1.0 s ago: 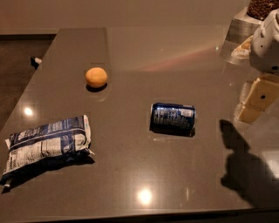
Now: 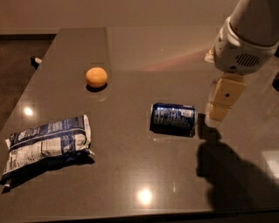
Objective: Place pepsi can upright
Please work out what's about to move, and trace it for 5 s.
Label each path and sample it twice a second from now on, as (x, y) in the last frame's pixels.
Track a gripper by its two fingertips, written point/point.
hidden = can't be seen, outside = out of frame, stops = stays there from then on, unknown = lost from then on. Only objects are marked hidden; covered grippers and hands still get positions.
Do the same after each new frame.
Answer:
blue Pepsi can: (173, 117) (173, 118) (173, 119) (173, 118) (174, 120) (174, 119) (175, 116) (180, 99) (182, 85) (178, 84) (176, 85)
robot gripper: (211, 123)/(207, 59) (194, 128)/(192, 66) (177, 132)/(177, 74) (169, 139)/(170, 83) (162, 143)/(165, 89) (160, 136)/(162, 98) (160, 125)/(163, 102) (164, 105)/(168, 84) (166, 87)/(171, 70) (163, 84)/(172, 65) (163, 83)/(173, 64)

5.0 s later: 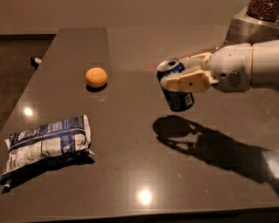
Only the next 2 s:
blue Pepsi can: (176, 85) (174, 92) (174, 96) (174, 99) (174, 101)
robot gripper: (163, 83)/(173, 64) (164, 89)/(175, 73) (165, 93)/(176, 78) (165, 96)/(177, 81) (166, 100)/(178, 84)

